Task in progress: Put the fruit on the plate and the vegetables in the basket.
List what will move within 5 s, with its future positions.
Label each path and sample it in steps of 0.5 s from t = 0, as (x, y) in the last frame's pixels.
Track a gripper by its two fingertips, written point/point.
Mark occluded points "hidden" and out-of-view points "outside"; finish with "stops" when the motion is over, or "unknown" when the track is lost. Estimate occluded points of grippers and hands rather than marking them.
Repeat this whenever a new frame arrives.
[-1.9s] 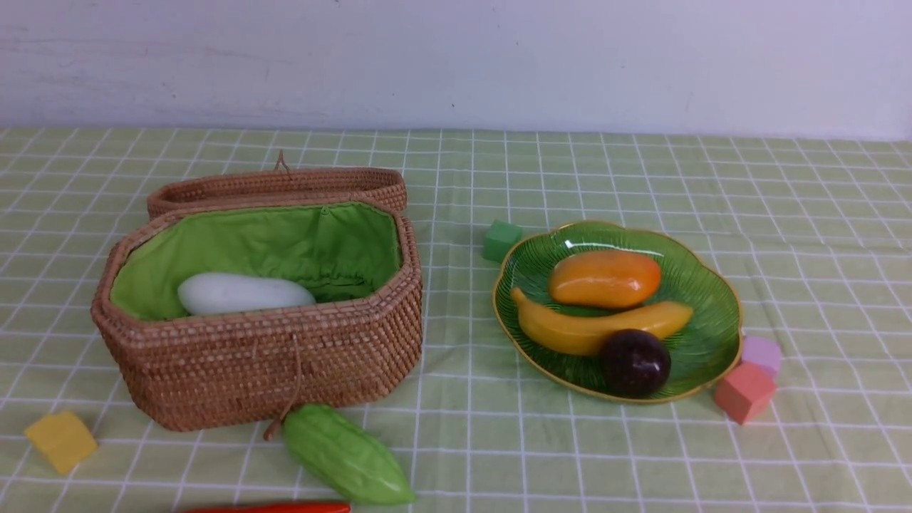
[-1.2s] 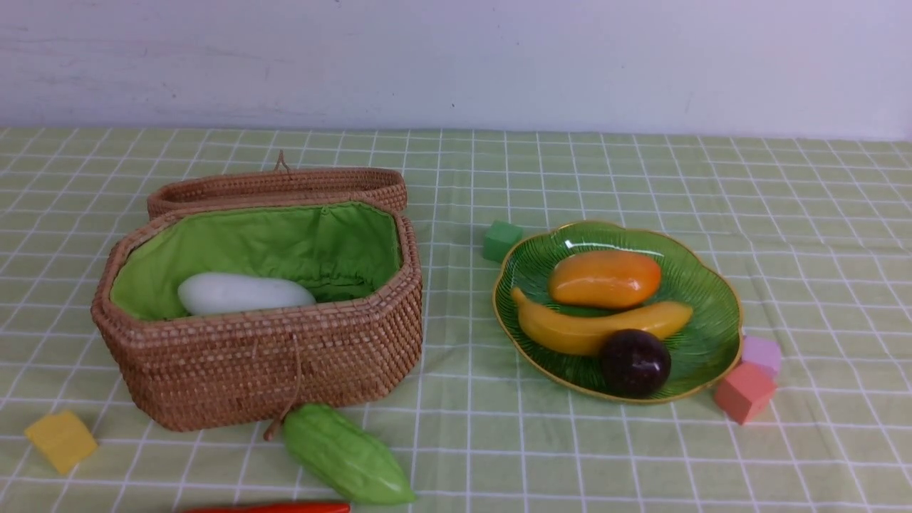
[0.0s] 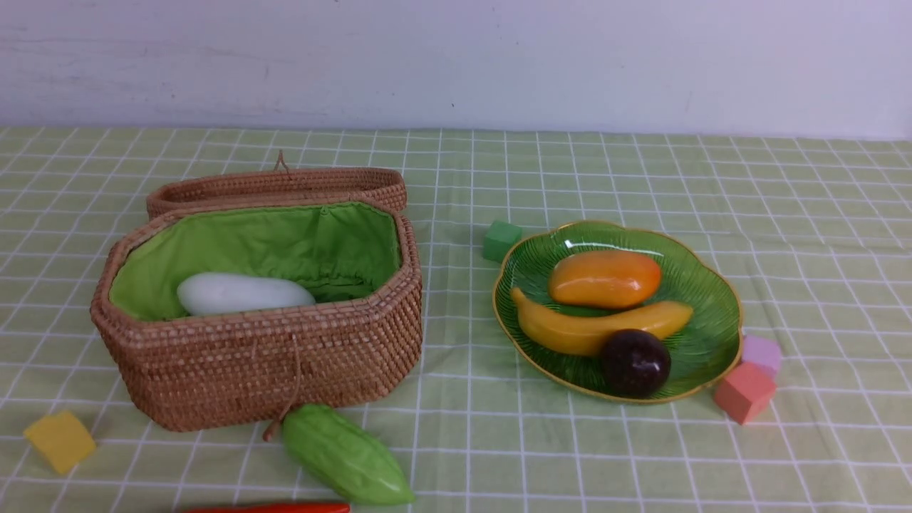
orange-red carrot: (264, 510) (264, 510) (264, 510) (264, 510) (264, 510) (264, 510) (272, 508) (294, 502) (299, 375) (304, 248) (314, 274)
robot's left gripper: outside outside outside outside (11, 485)/(110, 436) (204, 486)/outside (223, 512)/outside outside (265, 239)/(279, 278) (299, 231)/(316, 267) (260, 236)/(309, 295)

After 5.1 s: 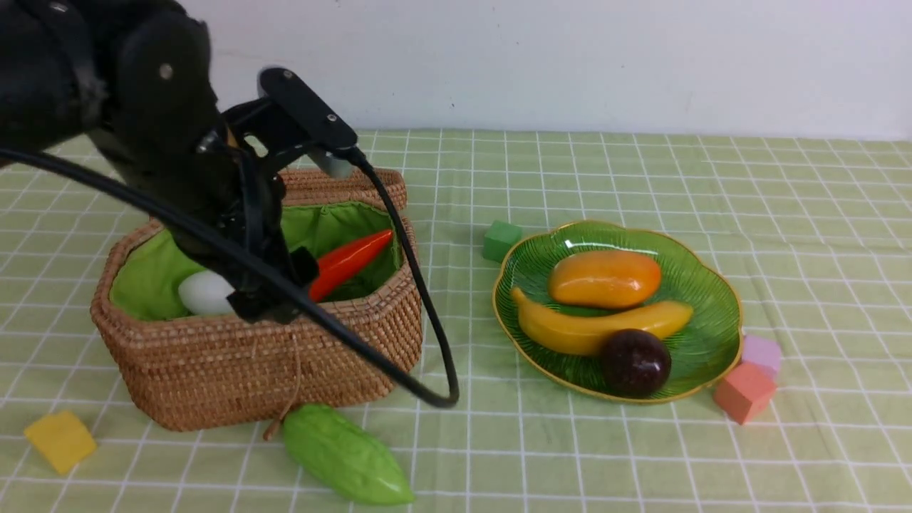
green bitter gourd: (345, 455) (345, 455) (345, 455) (344, 457) (339, 466) (331, 470) (347, 413) (352, 328) (270, 307) (205, 291) (205, 294)
robot's left gripper: (248, 250)/(299, 308) (375, 378)/(397, 459) (366, 426)/outside (370, 417)/(361, 503) (378, 419)/(354, 496) (366, 453)/outside (382, 411)/(378, 471) (323, 194)/(345, 252) (288, 194)/(319, 232) (240, 224)/(296, 258) (151, 282)/(151, 282)

